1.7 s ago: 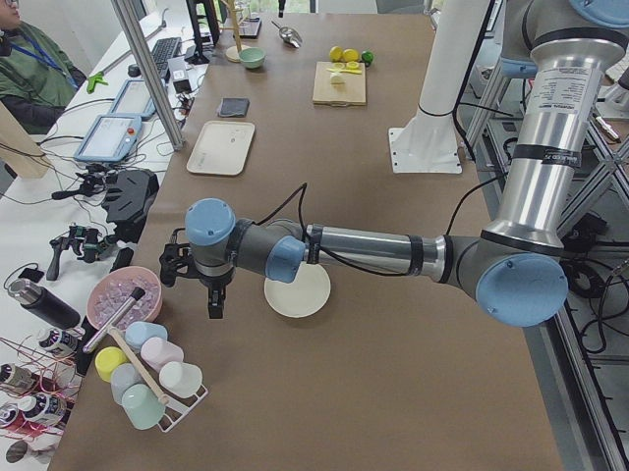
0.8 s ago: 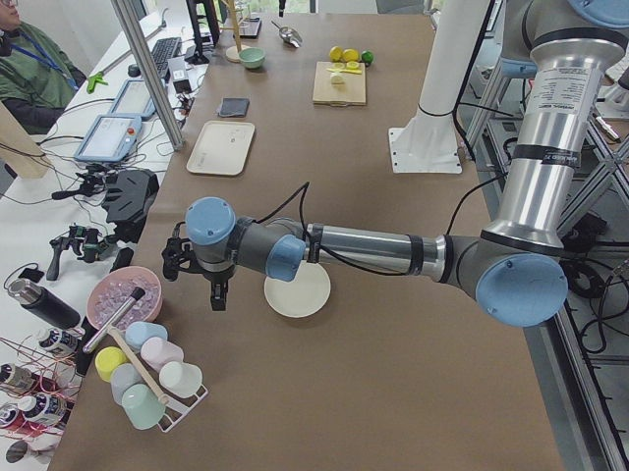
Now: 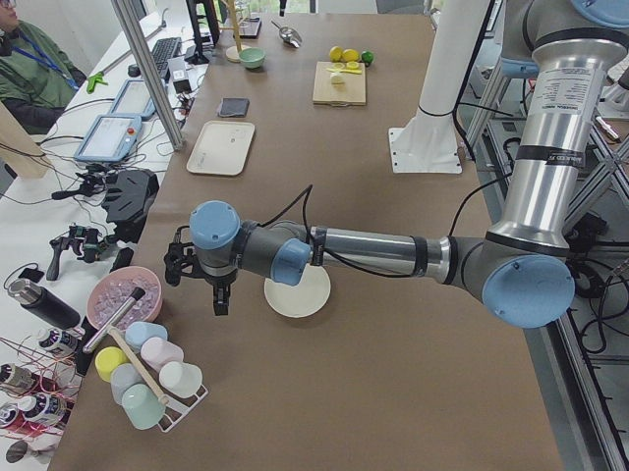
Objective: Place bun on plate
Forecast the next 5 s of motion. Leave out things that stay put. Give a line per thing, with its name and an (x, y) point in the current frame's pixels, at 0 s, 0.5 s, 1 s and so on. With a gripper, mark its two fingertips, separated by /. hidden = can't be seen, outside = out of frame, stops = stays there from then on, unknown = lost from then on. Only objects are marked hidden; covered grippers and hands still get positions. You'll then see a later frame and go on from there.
round cream plate: (297, 287) (297, 287) (297, 287) (297, 287) (297, 287) (297, 287) (296, 286) (294, 284) (282, 257) (270, 230) (272, 190)
robot's left gripper: (223, 308)/(225, 273) (221, 302)/(225, 267) (240, 313)/(247, 280) (252, 323)/(261, 294) (260, 321)/(271, 296) (267, 317)/(277, 295) (270, 320)/(280, 302) (273, 313)/(275, 310) (270, 300)/(271, 298) (255, 259)/(255, 258) (247, 201)/(247, 200)

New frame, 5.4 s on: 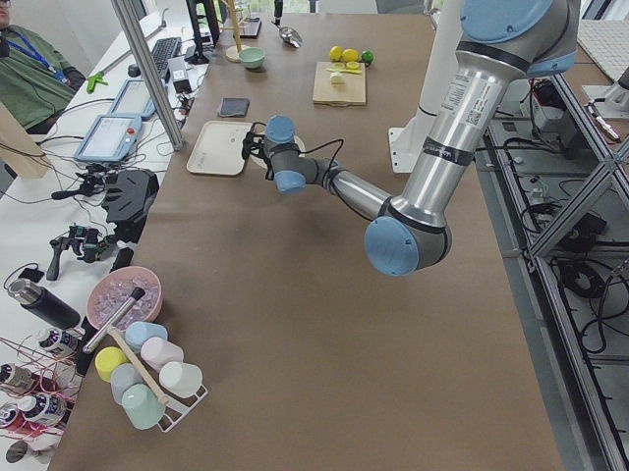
round cream plate: (277, 151) (295, 148) (313, 146) (322, 144) stops
pale yellow bun: (337, 79) (337, 79) (337, 79) (337, 79) (337, 79) (337, 79) (337, 79) (337, 79) (336, 79) (329, 78) (312, 76)
robot's left gripper: (270, 173)/(271, 172) (307, 159)/(308, 158) (317, 159)/(319, 151) (290, 163)/(295, 142) (253, 182)/(259, 160) (219, 208)/(227, 185) (211, 210)/(220, 186) (210, 210)/(219, 186) (209, 209)/(218, 186) (209, 210)/(217, 186) (212, 205)/(221, 181)
robot's right gripper: (278, 25)/(277, 17) (277, 27)/(277, 19) (277, 27)/(277, 19) (277, 36)/(275, 28) (287, 55)/(285, 47) (311, 65)/(309, 57) (328, 77)/(326, 69) (335, 80)/(333, 71) (338, 82)/(336, 75) (333, 81)/(332, 80) (313, 79)/(313, 78)

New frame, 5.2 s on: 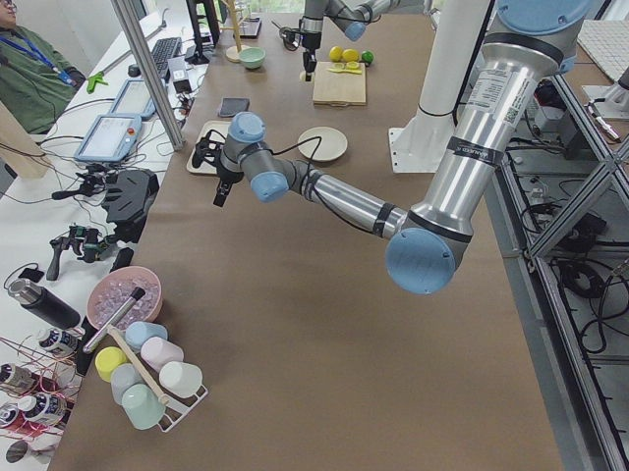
pale yellow bun: (306, 76) (312, 93) (318, 111) (321, 123) (321, 133) (319, 145) stops
robot's left gripper: (217, 204)/(226, 181) (226, 203)/(235, 180) (228, 203)/(238, 181) (228, 205)/(238, 182) (229, 210)/(238, 187) (230, 212)/(239, 190) (226, 213)/(235, 189) (206, 232)/(212, 205) (176, 261)/(181, 230) (164, 280)/(171, 246) (165, 300)/(172, 265)
robot's right gripper: (308, 81)/(307, 80) (308, 98)/(308, 97) (320, 115)/(319, 114) (323, 130)/(321, 129) (327, 135)/(321, 128) (329, 134)/(320, 126) (317, 125)/(309, 116) (293, 93)/(288, 86) (282, 60)/(279, 53) (281, 32)/(278, 25) (283, 25)/(280, 17)

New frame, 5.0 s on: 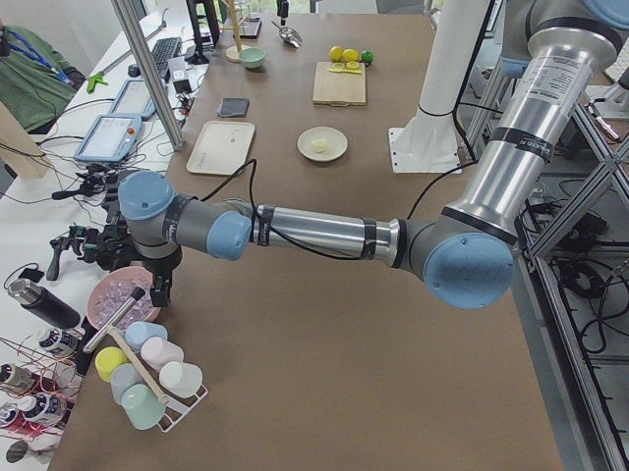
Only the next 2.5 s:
robot's left gripper: (166, 301)/(172, 266) (174, 320)/(178, 283) (183, 318)/(184, 281) (185, 302)/(185, 265) (187, 309)/(187, 272) (183, 315)/(183, 279)
robot's right gripper: (283, 25)/(279, 17) (279, 21)/(277, 12) (278, 20)/(276, 11) (277, 20)/(275, 11) (275, 15)/(274, 7) (274, 12)/(273, 3)

